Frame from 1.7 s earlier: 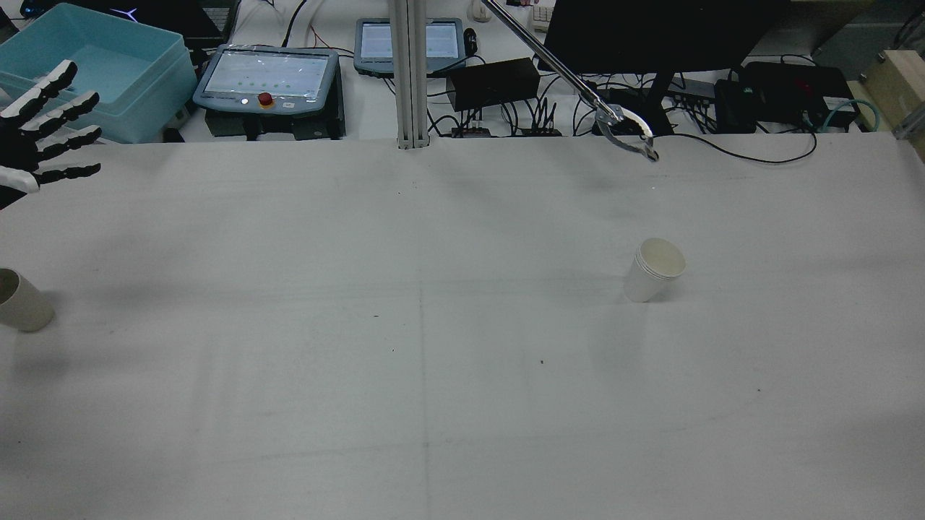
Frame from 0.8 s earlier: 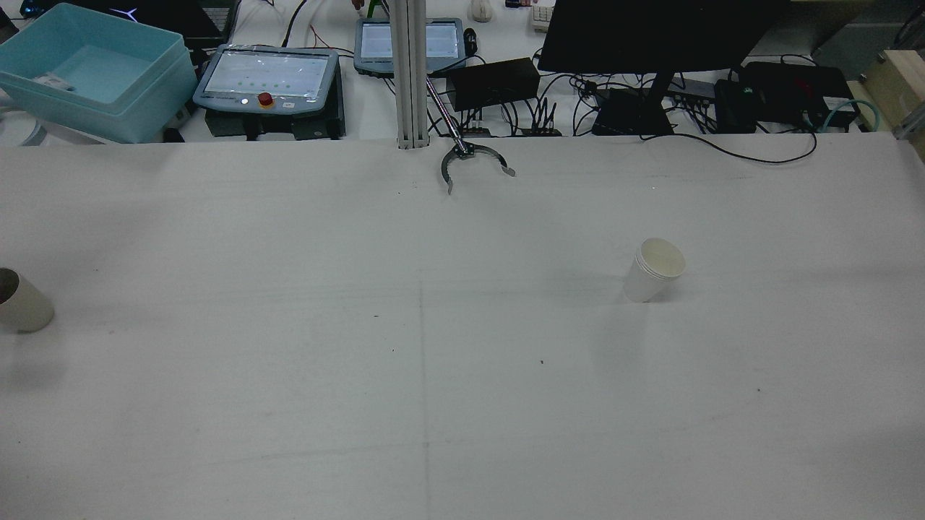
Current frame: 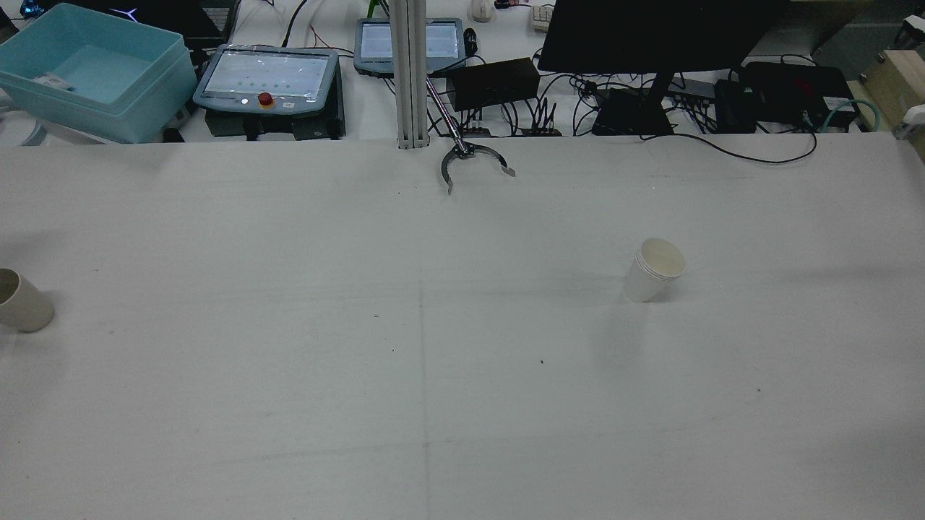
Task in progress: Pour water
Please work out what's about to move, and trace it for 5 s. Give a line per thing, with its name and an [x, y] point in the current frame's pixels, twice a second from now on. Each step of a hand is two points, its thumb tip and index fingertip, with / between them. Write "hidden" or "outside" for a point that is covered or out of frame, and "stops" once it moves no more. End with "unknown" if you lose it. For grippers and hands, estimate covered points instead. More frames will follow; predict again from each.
beige cup: [20, 299] [20, 299] [20, 299] [20, 299] [21, 298] [22, 298] [22, 298] [19, 293] [19, 277] [25, 257] [25, 254]
left robot hand: outside outside outside outside outside [22, 338]/[30, 221] [28, 330]/[34, 223] [36, 313]/[38, 226] [40, 293]/[47, 219] [46, 277]/[61, 204] [43, 272]/[59, 199]
right robot hand: [906, 117]/[906, 20] [893, 124]/[890, 30] [880, 131]/[874, 39] [869, 137]/[862, 48] [865, 141]/[858, 56] [861, 144]/[854, 63] [859, 142]/[850, 62] [855, 139]/[846, 61] [842, 142]/[835, 65] [815, 149]/[811, 74] [772, 169]/[771, 88]

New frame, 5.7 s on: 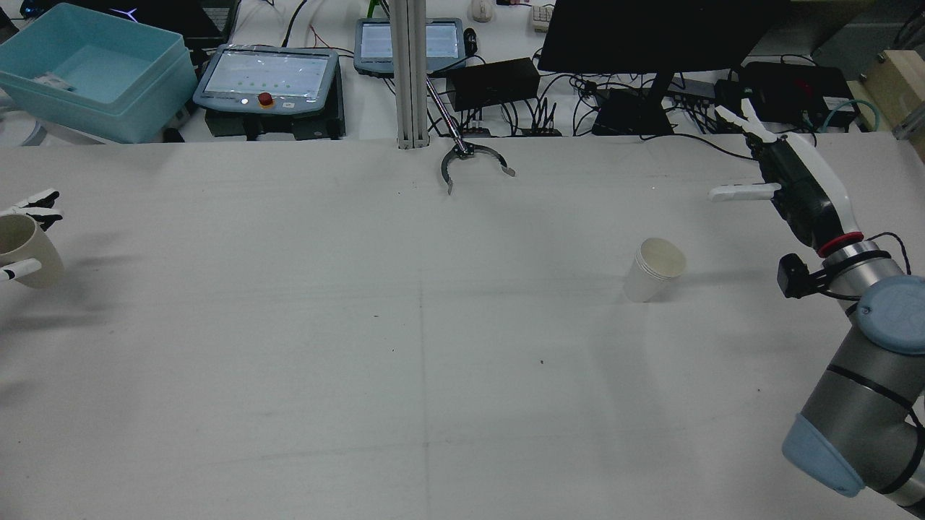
right robot hand: [713, 195]/[717, 108] [691, 217]/[697, 141] [667, 246]/[674, 173] [654, 262]/[664, 189] [660, 262]/[674, 190] [668, 263]/[686, 192] [677, 264]/[699, 193] [652, 283]/[675, 208] [639, 291]/[661, 216] [632, 290]/[654, 216] [625, 287]/[648, 216]

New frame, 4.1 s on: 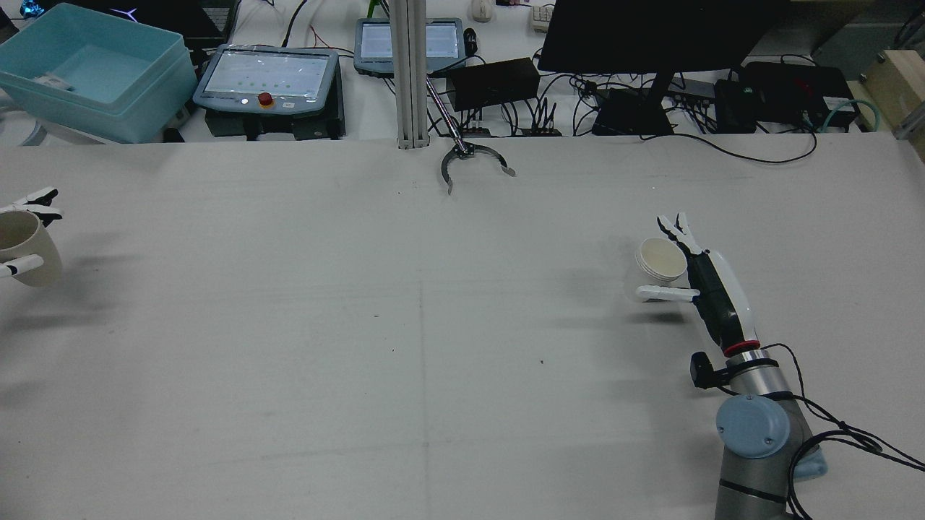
beige cup: [25, 247] [24, 246] [23, 246] [23, 246] [21, 248] [53, 228] [172, 224] [305, 233] [395, 261] [421, 270] [438, 287]
stack of white paper cups: [653, 270] [651, 269] [648, 269] [646, 269] [640, 274] [634, 252] [647, 217] [659, 184] [640, 155] [618, 138] [554, 158]
left robot hand: [40, 260]/[56, 189] [40, 259]/[56, 189] [40, 259]/[55, 188] [39, 259]/[54, 188] [37, 260]/[51, 189] [74, 241]/[88, 171] [193, 239]/[207, 172] [324, 250]/[338, 185] [413, 286]/[428, 215] [439, 296]/[455, 223] [455, 311]/[471, 238]
right robot hand: [637, 292]/[659, 217] [630, 289]/[653, 216] [623, 287]/[646, 215] [620, 285]/[642, 215] [612, 278]/[636, 231] [610, 253]/[628, 214] [621, 215]/[638, 176] [629, 180]/[647, 139] [604, 161]/[623, 106] [576, 161]/[591, 89] [519, 193]/[529, 105]

